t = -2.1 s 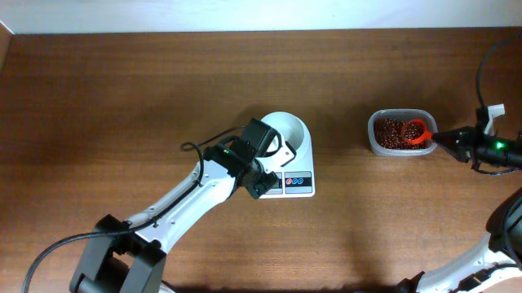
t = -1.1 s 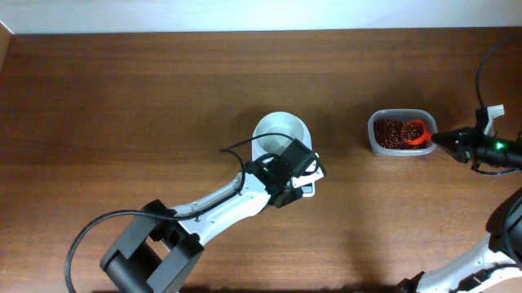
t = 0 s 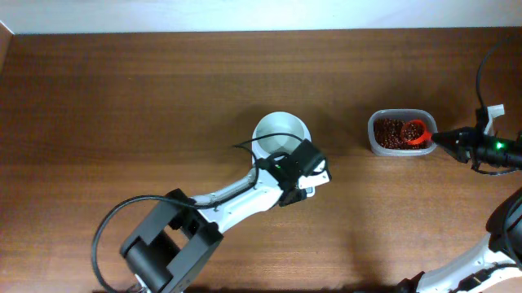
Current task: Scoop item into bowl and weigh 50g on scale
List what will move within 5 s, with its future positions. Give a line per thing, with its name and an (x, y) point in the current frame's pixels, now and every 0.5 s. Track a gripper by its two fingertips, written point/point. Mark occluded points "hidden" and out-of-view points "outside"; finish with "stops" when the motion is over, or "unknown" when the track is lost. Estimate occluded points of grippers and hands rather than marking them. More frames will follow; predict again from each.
robot's left gripper: (289, 181)/(289, 181) (296, 199)/(296, 199) (268, 153)/(268, 153) (237, 139)/(237, 139) (231, 151)/(231, 151) (265, 187)/(265, 187) (259, 181)/(273, 190) (249, 172)/(277, 196) (246, 162)/(270, 194) (245, 166)/(268, 198) (245, 166)/(268, 198)

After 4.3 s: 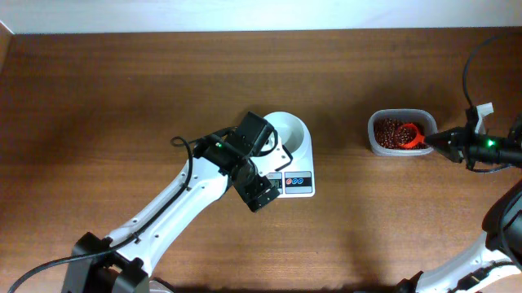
red measuring scoop: (423, 138) (426, 134) (429, 130) (431, 127) (375, 123) (327, 122) (304, 124) (300, 121) (297, 118) (292, 115) (312, 115)
robot's right gripper: (425, 140)/(425, 140) (423, 140)/(424, 141) (429, 140)/(429, 140) (438, 129)/(438, 129) (395, 120)/(395, 120) (327, 119)/(327, 119) (311, 122)/(311, 122) (307, 118)/(307, 118) (295, 119)/(295, 119) (291, 117)/(291, 117) (313, 114)/(313, 114)

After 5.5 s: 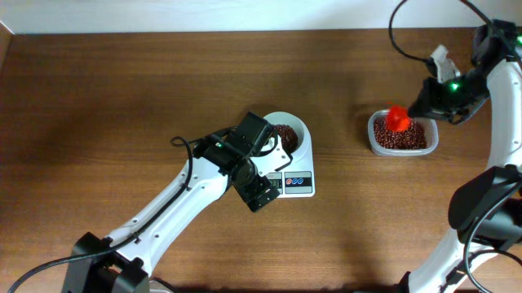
red measuring scoop: (409, 116) (415, 120) (421, 125) (427, 129) (409, 119) (358, 115) (306, 122) (303, 122) (306, 124) (310, 117) (306, 112)
robot's right gripper: (409, 114)/(410, 114) (406, 133)/(406, 134) (427, 130)/(427, 130) (428, 130)/(428, 130) (424, 121)/(424, 121) (363, 114)/(364, 115) (311, 122)/(311, 122) (310, 122)/(311, 122) (312, 123)/(312, 123) (315, 117)/(315, 117) (308, 113)/(308, 113)

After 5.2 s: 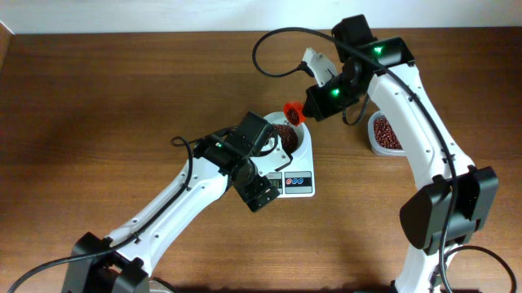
red measuring scoop: (305, 110) (305, 108) (303, 109) (301, 110) (300, 112) (299, 114) (296, 118) (350, 112) (418, 118) (415, 125) (400, 112)
robot's right gripper: (306, 111)/(306, 111) (307, 109)/(307, 109) (300, 113)/(300, 113) (300, 115)/(300, 115) (300, 115)/(300, 115) (296, 122)/(296, 122) (296, 122)/(296, 122) (353, 111)/(353, 111) (408, 122)/(409, 122) (414, 122)/(414, 122) (407, 110)/(407, 110)

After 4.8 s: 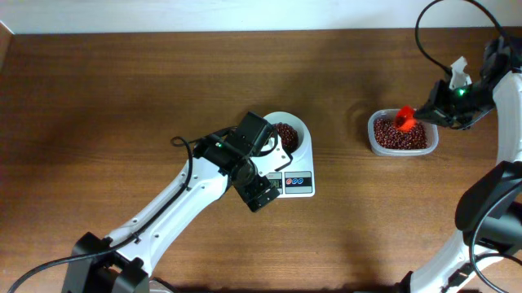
red measuring scoop: (417, 116) (368, 104) (335, 108) (302, 112) (295, 112) (295, 114) (294, 113) (294, 113) (302, 107) (334, 111) (371, 120)
robot's right gripper: (415, 116)/(415, 116) (370, 105)/(370, 105) (300, 114)/(300, 114) (296, 114)/(296, 114) (296, 114)/(297, 114) (296, 118)/(296, 118) (295, 115)/(295, 115) (295, 115)/(295, 115) (299, 111)/(300, 111) (349, 102)/(349, 102) (398, 120)/(398, 120)

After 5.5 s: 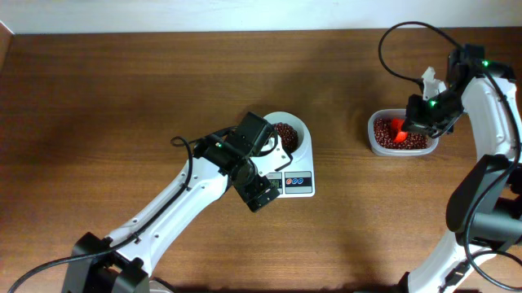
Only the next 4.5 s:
red measuring scoop: (408, 128) (419, 123) (427, 123) (427, 123) (427, 123) hidden hidden hidden (427, 123) (427, 123)
robot's right gripper: (403, 128)/(404, 129) (412, 111)/(440, 118) (413, 104)/(450, 115) (374, 126)/(408, 137) (372, 142)/(410, 149) (363, 147)/(400, 150) (369, 138)/(408, 140) (369, 138)/(408, 140) (414, 135)/(469, 136) (401, 184)/(451, 185)

